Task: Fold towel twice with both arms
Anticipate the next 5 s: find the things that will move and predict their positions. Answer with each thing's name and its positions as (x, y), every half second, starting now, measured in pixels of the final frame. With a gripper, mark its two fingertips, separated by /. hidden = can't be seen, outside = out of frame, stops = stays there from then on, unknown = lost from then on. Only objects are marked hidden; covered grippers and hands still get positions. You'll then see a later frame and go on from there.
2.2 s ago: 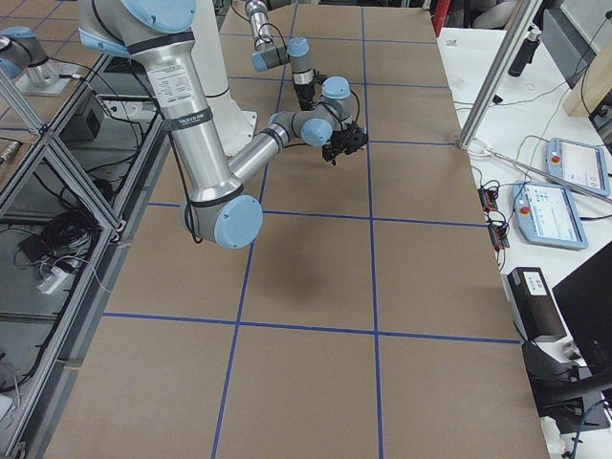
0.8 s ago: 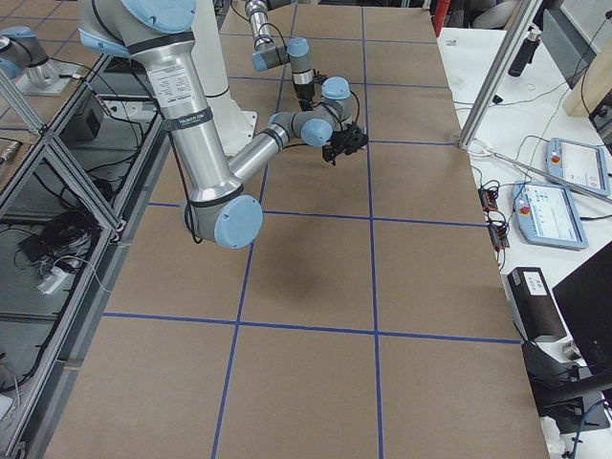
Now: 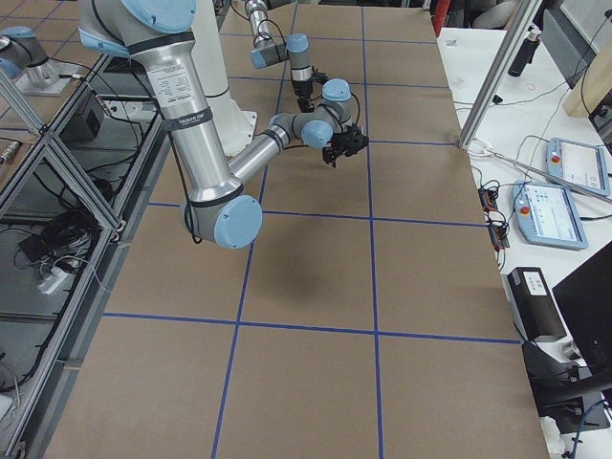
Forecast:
robot's left gripper: (309, 124)/(309, 124) (303, 116)/(303, 116) (302, 115)/(302, 115) (308, 118)/(308, 118) (321, 119)/(321, 119) (339, 119)/(339, 119) (351, 121)/(351, 121) (359, 119)/(359, 119) (364, 125)/(364, 125) (369, 125)/(369, 125) (373, 130)/(373, 130)
robot's right gripper: (354, 153)/(335, 165) (354, 153)/(335, 165) (356, 152)/(336, 165) (359, 156)/(340, 168) (361, 160)/(341, 172) (360, 162)/(341, 175) stops

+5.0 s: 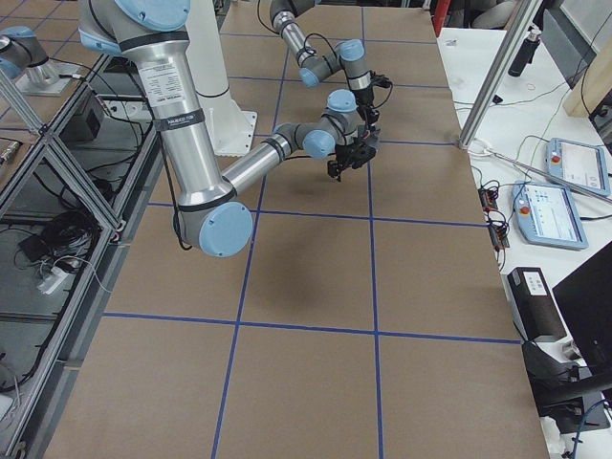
robot's left gripper: (373, 130)/(373, 130) (375, 136)/(375, 136) (377, 140)/(383, 142) (374, 129)/(386, 133) (362, 110)/(374, 112) (355, 94)/(366, 95) stops
robot's right gripper: (358, 166)/(340, 179) (358, 168)/(339, 182) (358, 171)/(338, 184) (359, 164)/(340, 177) (360, 141)/(340, 154) (358, 131)/(339, 142) (355, 128)/(338, 139) (355, 129)/(343, 138) (355, 132)/(345, 139) stops

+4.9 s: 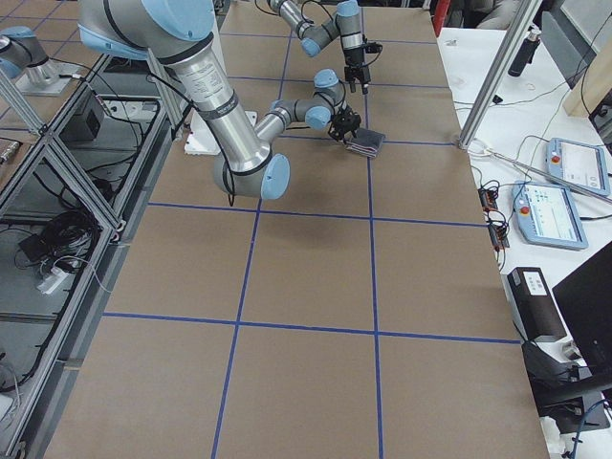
robot's right gripper: (355, 136)/(346, 142) (355, 137)/(347, 143) (355, 138)/(347, 144) (354, 139)/(349, 143) (352, 140)/(352, 140) (358, 139)/(357, 139) (361, 136)/(360, 136) (360, 139)/(360, 139) (357, 148)/(357, 148) (357, 152)/(356, 152) (365, 149)/(352, 157)

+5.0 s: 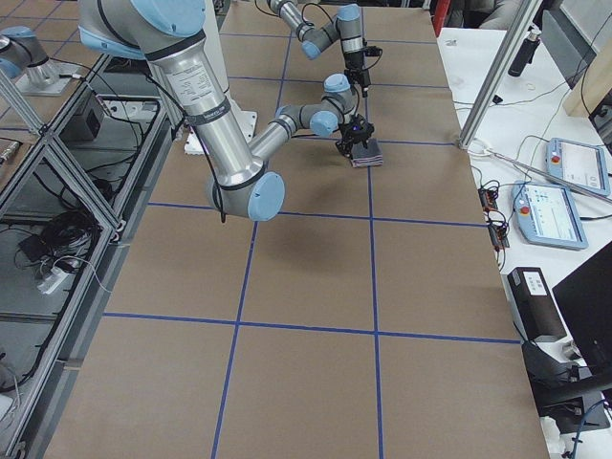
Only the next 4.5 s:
robot's left gripper: (354, 95)/(365, 97) (355, 96)/(367, 98) (358, 97)/(370, 99) (361, 83)/(369, 87) (355, 50)/(354, 60) (351, 21)/(346, 31) (350, 3)/(346, 9) outside/(346, 3) stops
robot's right gripper: (365, 148)/(352, 158) (373, 147)/(355, 161) (383, 158)/(365, 173) (392, 175)/(378, 195) (392, 206)/(386, 230) (380, 239)/(379, 267) (373, 257)/(373, 288) (370, 261)/(371, 292) (371, 264)/(371, 296) (367, 270)/(368, 301)

